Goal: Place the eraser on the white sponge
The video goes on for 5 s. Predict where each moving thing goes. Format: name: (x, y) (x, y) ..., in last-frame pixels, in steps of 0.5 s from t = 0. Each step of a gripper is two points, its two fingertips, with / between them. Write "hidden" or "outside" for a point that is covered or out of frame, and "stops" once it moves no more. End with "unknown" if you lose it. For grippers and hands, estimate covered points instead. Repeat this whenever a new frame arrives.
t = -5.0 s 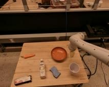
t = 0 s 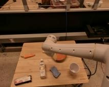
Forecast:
robot's right gripper: (54, 58)/(44, 52) (49, 59)/(38, 54) (45, 61)/(34, 56) (43, 62)/(31, 58) (42, 63)/(30, 61) (41, 64)/(28, 63) (39, 64)/(26, 64) (38, 65)/(25, 65) (37, 64)/(24, 66) (36, 64)/(23, 67) (35, 64)/(22, 67)

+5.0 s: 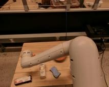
robot's right gripper: (35, 64)/(22, 67) (35, 64)/(22, 68) (35, 63)/(22, 68) (34, 64)/(21, 70) (33, 65)/(21, 72) (32, 65)/(21, 73) (32, 66)/(21, 75) (32, 66)/(21, 76) (32, 67)/(22, 76) (32, 67)/(22, 76) (29, 67)/(20, 77)

